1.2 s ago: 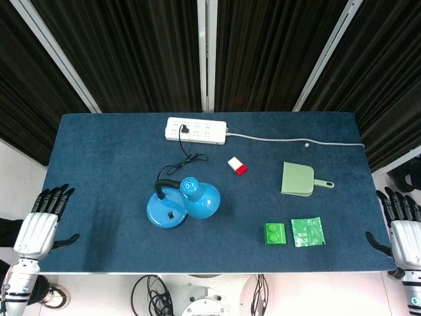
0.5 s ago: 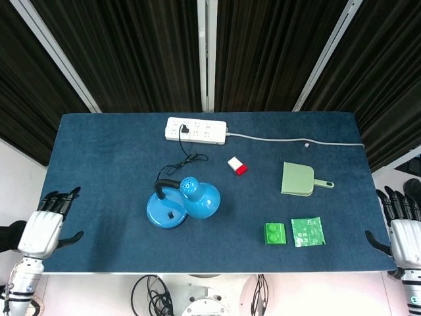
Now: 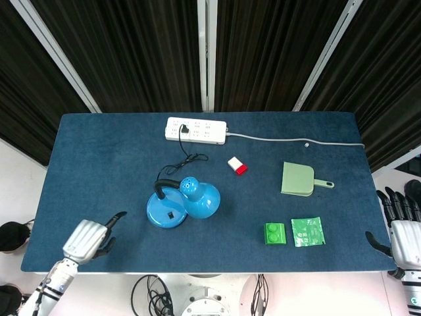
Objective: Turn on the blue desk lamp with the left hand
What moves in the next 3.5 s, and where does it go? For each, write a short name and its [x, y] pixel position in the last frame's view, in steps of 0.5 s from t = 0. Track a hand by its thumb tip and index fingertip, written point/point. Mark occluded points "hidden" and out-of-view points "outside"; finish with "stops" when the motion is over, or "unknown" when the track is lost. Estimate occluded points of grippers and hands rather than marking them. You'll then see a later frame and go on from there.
left robot hand: [114, 238]/[126, 213] [145, 240]/[162, 215] [155, 240]/[172, 215] [155, 240]/[171, 215] [155, 241]/[172, 216] [156, 242]/[176, 219] [157, 244]/[176, 221] [143, 238]/[160, 215]

